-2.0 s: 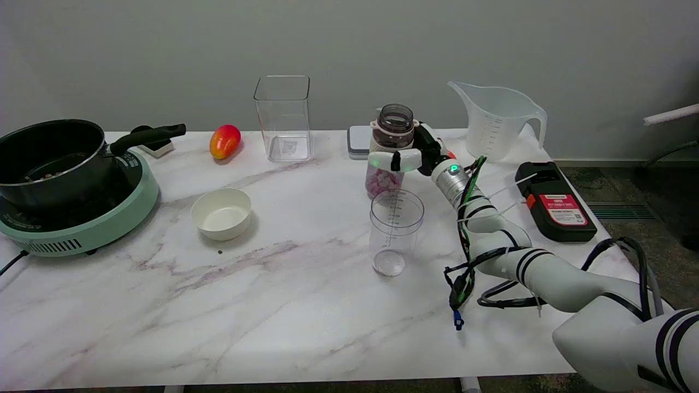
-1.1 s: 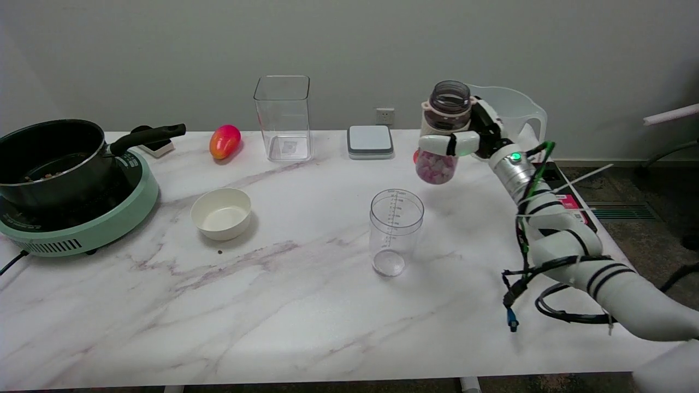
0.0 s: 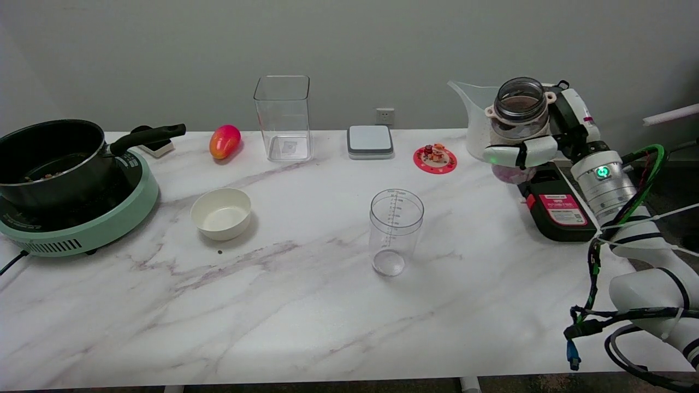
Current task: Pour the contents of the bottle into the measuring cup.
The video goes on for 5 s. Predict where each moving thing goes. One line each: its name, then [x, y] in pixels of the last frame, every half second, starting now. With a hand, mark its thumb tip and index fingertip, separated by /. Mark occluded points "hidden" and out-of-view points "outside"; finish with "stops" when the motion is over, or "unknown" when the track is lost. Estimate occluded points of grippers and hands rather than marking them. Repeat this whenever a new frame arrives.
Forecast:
clear bottle with pink collar: [518, 128] [501, 130] [490, 133] [480, 139] [470, 149] [467, 153] [464, 157] [464, 156] [467, 153] stops
white five-fingered robot hand: [485, 155]/[499, 106] [460, 167]/[481, 103] [449, 171]/[465, 104] [438, 180]/[452, 113] [429, 191]/[440, 125] [428, 195]/[438, 130] [427, 199]/[435, 134] [431, 199]/[434, 133] stops

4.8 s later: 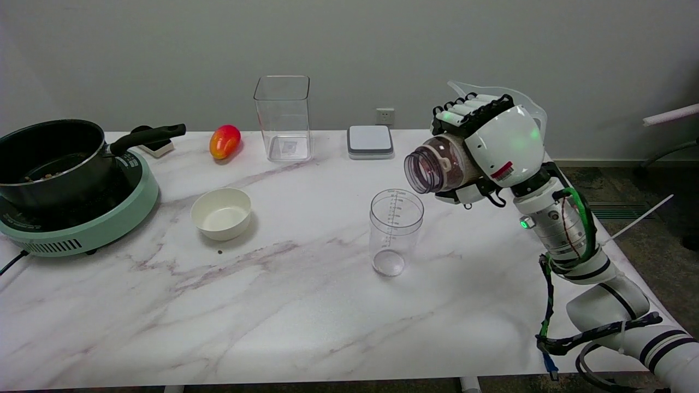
clear bottle with pink collar: [466, 151] [463, 151] [464, 150] [466, 149] [468, 148] [471, 144] [475, 141] [477, 138] [476, 138] [475, 138] [470, 135]
white five-fingered robot hand: [435, 195]/[431, 130] [432, 196]/[426, 133] [434, 196]/[425, 133] [437, 195]/[424, 133] [440, 194]/[424, 132] [443, 191]/[424, 130] [448, 187]/[425, 127] [450, 184]/[425, 126] [450, 184]/[423, 126] [450, 183]/[422, 127] [446, 182]/[417, 125]

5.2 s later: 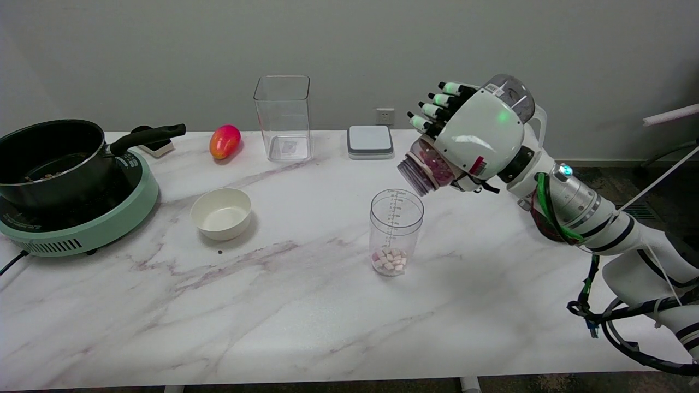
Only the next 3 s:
clear bottle with pink collar: [467, 134] [459, 133] [459, 132] [461, 130] [465, 126] [467, 121] [467, 119]

